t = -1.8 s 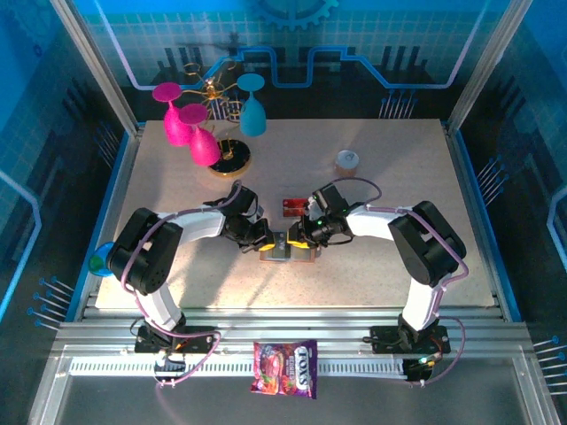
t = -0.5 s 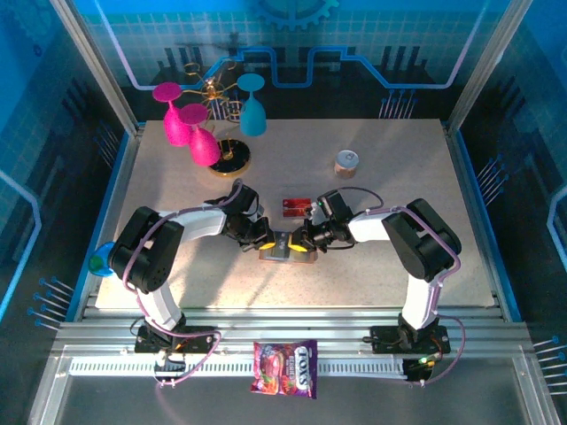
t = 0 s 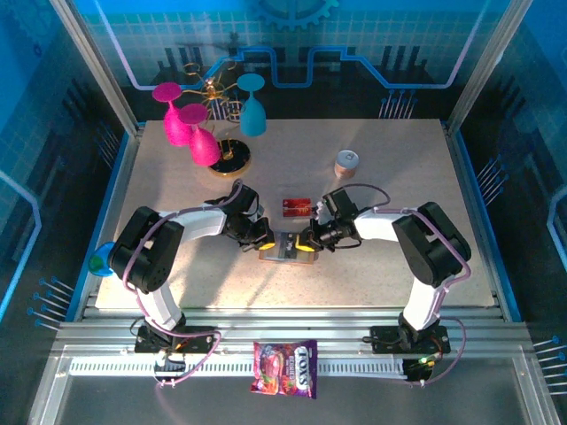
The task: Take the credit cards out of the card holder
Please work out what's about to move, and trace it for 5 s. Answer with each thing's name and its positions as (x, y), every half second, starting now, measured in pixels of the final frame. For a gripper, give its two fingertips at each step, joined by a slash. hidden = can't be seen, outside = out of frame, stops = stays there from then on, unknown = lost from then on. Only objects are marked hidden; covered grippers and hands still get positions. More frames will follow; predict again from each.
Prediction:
black credit card: (288, 246) (295, 244) (296, 245) (297, 245) (295, 243) (293, 241) (294, 237) (298, 219) (300, 199) (298, 189) (298, 191)
robot's left gripper: (272, 245)/(273, 244) (272, 245)/(273, 244) (272, 245)/(273, 244) (272, 245)/(273, 244) (272, 245)/(273, 244) (272, 246)/(272, 246) (269, 246)/(271, 245) (261, 230)/(266, 227) (256, 224)/(261, 221) stops
robot's right gripper: (298, 246)/(298, 246) (304, 244)/(304, 244) (305, 245)/(306, 245) (305, 244)/(305, 244) (299, 243)/(301, 244) (298, 239)/(298, 239) (299, 239)/(299, 239) (306, 216)/(306, 215) (308, 196)/(308, 196) (302, 186)/(302, 185) (301, 189)/(301, 188)

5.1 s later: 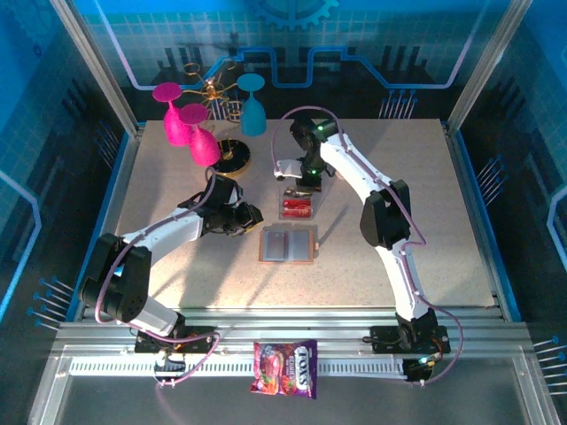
robot's right gripper: (302, 191)/(302, 191) (304, 199)/(303, 194) (302, 197)/(303, 187) (304, 202)/(304, 188) (303, 196)/(304, 182) (301, 184)/(303, 169) (301, 185)/(303, 171) (300, 189)/(302, 175) (301, 189)/(303, 175) (294, 187)/(300, 173) (282, 208)/(291, 201)

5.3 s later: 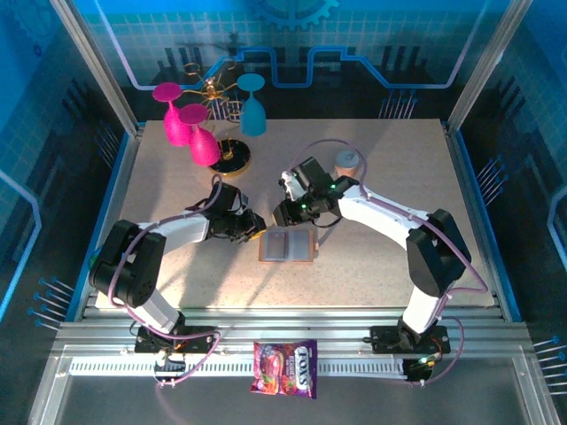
robot's left gripper: (262, 232)/(265, 229) (264, 235)/(265, 234) (263, 240)/(264, 239) (263, 241)/(264, 241) (263, 241)/(264, 241) (263, 241)/(264, 240) (267, 242)/(272, 238) (271, 243)/(277, 239) (273, 242)/(279, 238) (278, 237)/(284, 232) (289, 235)/(296, 230)
robot's right gripper: (277, 221)/(286, 218) (270, 234)/(278, 235) (271, 243)/(280, 245) (271, 248)/(280, 250) (273, 247)/(283, 249) (277, 248)/(287, 250) (279, 246)/(288, 250) (280, 245)/(288, 249) (281, 244)/(288, 248) (284, 235)/(291, 239) (296, 232)/(303, 236)

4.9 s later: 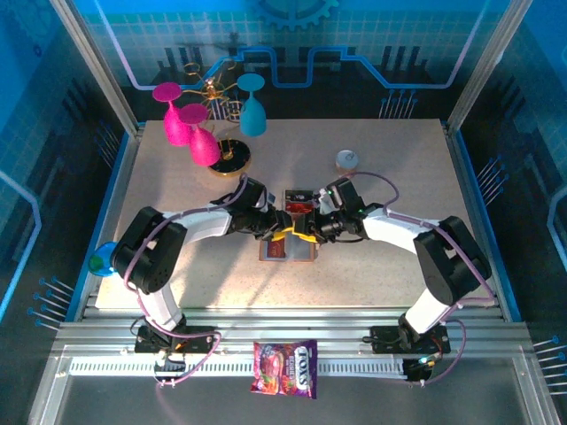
robot's left gripper: (287, 234)/(294, 229) (293, 238)/(302, 231) (291, 236)/(301, 229) (273, 241)/(277, 238) (270, 246)/(273, 245) stops
robot's right gripper: (293, 231)/(300, 235) (301, 232)/(309, 237) (301, 231)/(309, 235) (282, 235)/(287, 238) (279, 240)/(284, 243) (279, 243)/(286, 246) (282, 243)/(290, 245) (283, 239)/(290, 241) (285, 240)/(291, 242) stops

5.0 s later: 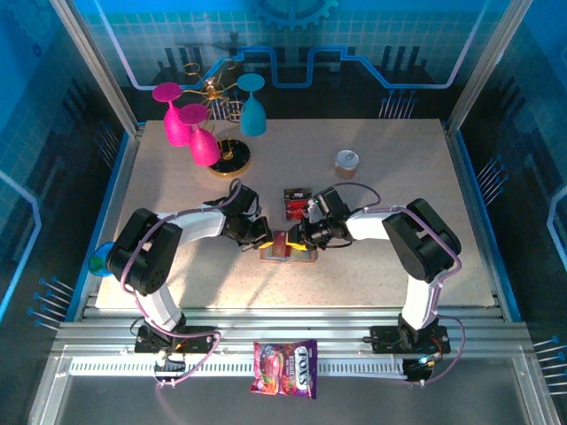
red credit card: (281, 244) (283, 244) (290, 244) (296, 242) (297, 242) (297, 242) (299, 234) (302, 221) (304, 211) (301, 207) (299, 202)
robot's left gripper: (270, 243)/(271, 243) (270, 243)/(271, 243) (270, 243)/(271, 243) (270, 243)/(271, 243) (270, 243)/(271, 243) (270, 243)/(271, 243) (269, 241)/(270, 240) (263, 236)/(265, 235) (260, 233)/(262, 232) (255, 234)/(257, 233) (253, 234)/(255, 233)
robot's right gripper: (287, 242)/(291, 245) (290, 244)/(292, 245) (297, 243)/(298, 243) (304, 241)/(305, 242) (304, 241)/(306, 242) (301, 241)/(303, 241) (304, 231)/(304, 232) (309, 211)/(309, 210) (307, 208)/(307, 207) (301, 199)/(301, 199) (299, 201)/(299, 200)

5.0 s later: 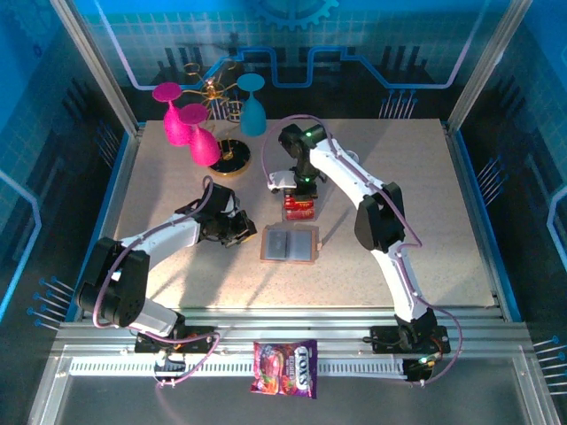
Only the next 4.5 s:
robot's left gripper: (253, 234)/(255, 233) (252, 235)/(254, 234) (251, 236)/(253, 235) (251, 236)/(253, 235) (251, 236)/(253, 235) (252, 237)/(254, 236) (259, 243)/(261, 242) (262, 246)/(263, 245) stops
robot's right gripper: (299, 201)/(299, 200) (300, 204)/(300, 203) (301, 199)/(301, 199) (300, 202)/(300, 201) (301, 208)/(302, 202) (301, 197)/(303, 190) (297, 206)/(300, 204) (282, 232)/(286, 232) (272, 237)/(278, 238) (273, 246)/(281, 248)

